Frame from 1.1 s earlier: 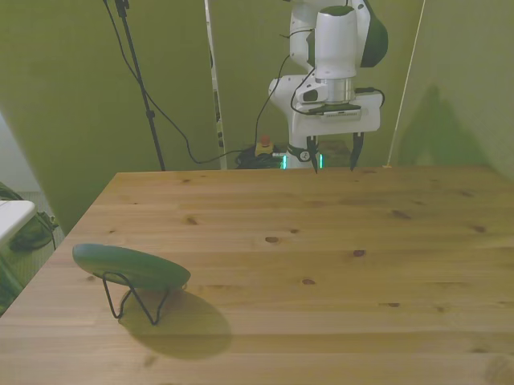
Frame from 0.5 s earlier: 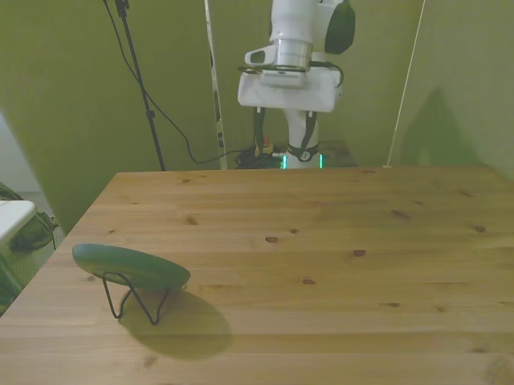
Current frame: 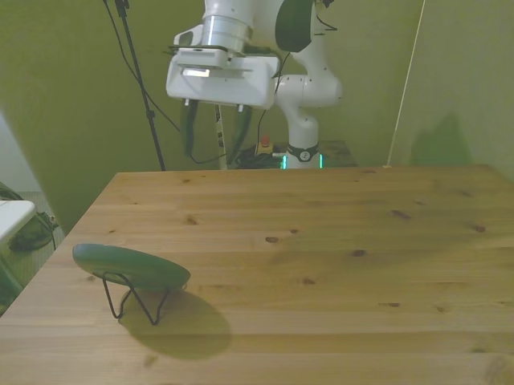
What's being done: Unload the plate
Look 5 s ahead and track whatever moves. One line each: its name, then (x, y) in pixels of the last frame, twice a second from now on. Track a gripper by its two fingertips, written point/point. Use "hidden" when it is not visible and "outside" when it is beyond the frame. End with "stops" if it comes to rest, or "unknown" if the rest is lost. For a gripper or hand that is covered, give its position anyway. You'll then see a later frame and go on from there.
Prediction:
green plate: (132, 268) (132, 268) (132, 268) (132, 268) (132, 268) (132, 268) (132, 268) (122, 269) (105, 271) (102, 244) (157, 207)
black wire plate stand: (137, 295) (137, 295) (137, 295) (137, 295) (137, 295) (137, 295) (137, 295) (131, 295) (122, 296) stops
gripper: (190, 153)/(228, 160) (182, 166)/(220, 171) (132, 187)/(160, 189) (129, 208)/(150, 212) (108, 235)/(124, 245) (111, 252)/(126, 265) (110, 253)/(123, 265) (111, 255)/(120, 263) (114, 258)/(116, 260) (110, 240)/(110, 240) (170, 159)/(170, 159)

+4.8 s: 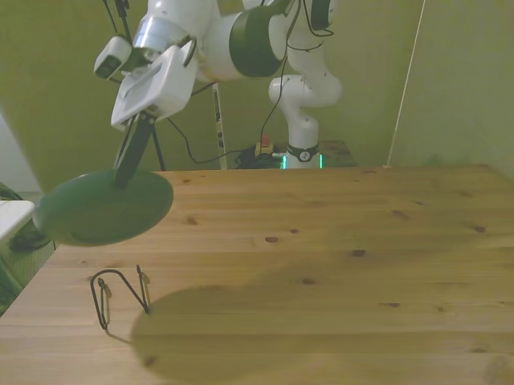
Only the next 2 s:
green plate: (104, 207) (237, 206) (256, 245) (265, 270) (263, 271)
gripper: (120, 185)/(120, 185) (274, 181)/(274, 181) (312, 273)/(312, 273) (307, 280)/(307, 280) (312, 234)/(326, 238)

